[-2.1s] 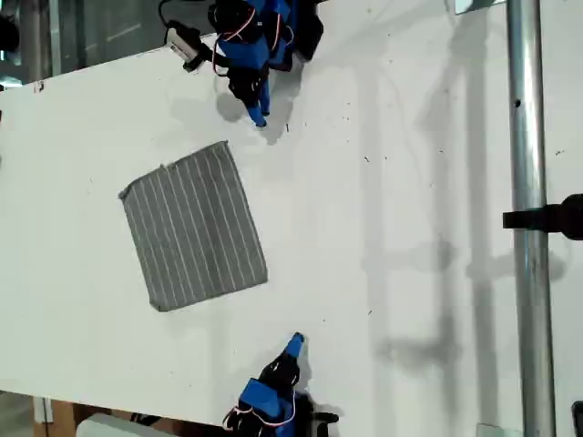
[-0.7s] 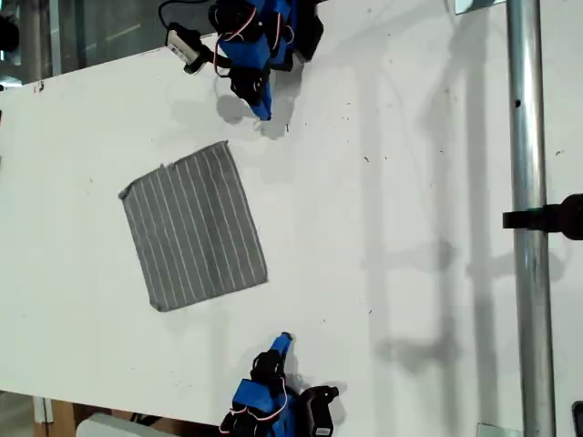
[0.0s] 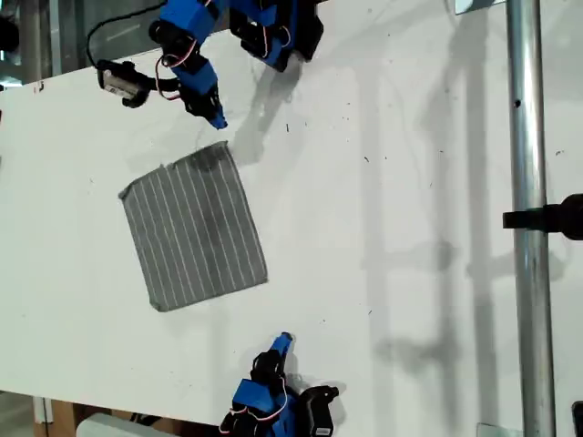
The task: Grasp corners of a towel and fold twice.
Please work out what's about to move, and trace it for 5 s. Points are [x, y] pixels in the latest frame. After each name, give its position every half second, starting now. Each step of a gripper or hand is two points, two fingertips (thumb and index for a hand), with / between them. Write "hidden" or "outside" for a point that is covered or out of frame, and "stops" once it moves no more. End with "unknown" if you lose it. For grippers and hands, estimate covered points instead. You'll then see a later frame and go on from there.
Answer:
robot's left gripper: [287, 336]/[287, 336] [287, 336]/[287, 336] [287, 336]/[287, 336] [287, 336]/[287, 336] [288, 336]/[288, 336] [274, 337]/[274, 337] [255, 309]/[255, 309] [232, 282]/[246, 267] [227, 268]/[245, 248] [243, 262]/[257, 241] [248, 262]/[251, 258]
robot's right gripper: [220, 126]/[220, 122] [196, 138]/[185, 110] [206, 144]/[194, 117] [216, 142]/[207, 121] [216, 147]/[216, 147] stops

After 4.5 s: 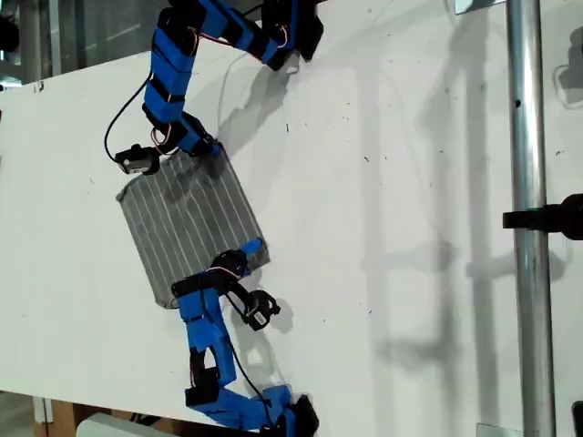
grey striped towel: [193, 225] [199, 224] [205, 223] [214, 225] [225, 228] [222, 233] [207, 237] [216, 237] stops
human hand: outside outside outside outside outside [574, 59]/[571, 27] [564, 48]/[561, 14] outside outside outside outside
robot's left gripper: [244, 262]/[257, 242] [248, 262]/[249, 260] [255, 264]/[256, 263] [290, 276]/[290, 276] [291, 284]/[291, 283] [224, 294]/[224, 294] [204, 305]/[204, 305] [235, 300]/[235, 299] [245, 300]/[247, 296] [238, 315]/[239, 303] [259, 324]/[260, 318]
robot's right gripper: [216, 149]/[216, 149] [216, 149]/[216, 149] [222, 149]/[222, 148] [236, 135]/[236, 135] [233, 148]/[233, 148] [178, 179]/[178, 179] [147, 180]/[147, 179] [191, 170]/[191, 170] [208, 172]/[207, 170] [201, 158]/[194, 134] [191, 116]/[191, 88]

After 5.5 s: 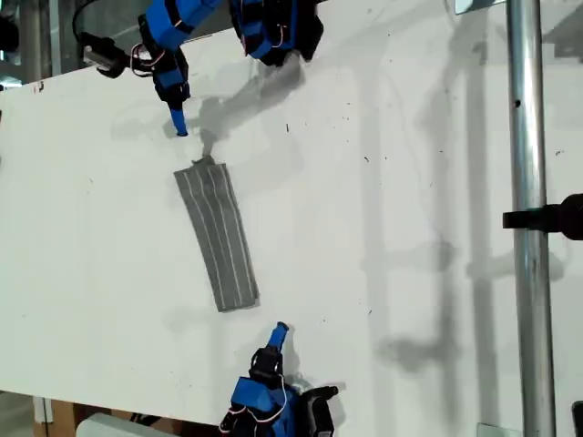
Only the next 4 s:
grey striped towel: [218, 236] [218, 236] [224, 242] [226, 179] [228, 174] [226, 185] [224, 188] stops
robot's left gripper: [282, 325]/[282, 325] [286, 328]/[286, 328] [287, 330]/[287, 330] [287, 330]/[287, 330] [288, 330]/[288, 330] [289, 330]/[289, 330] [289, 330]/[289, 330] [290, 334]/[290, 334] [291, 336]/[291, 336]
robot's right gripper: [186, 102]/[190, 71] [191, 159]/[187, 131] [207, 191]/[204, 183] [210, 127]/[210, 126] [215, 142]/[215, 141] [208, 185]/[208, 184] [184, 207]/[185, 186] [214, 136]/[214, 135] [258, 115]/[258, 115]

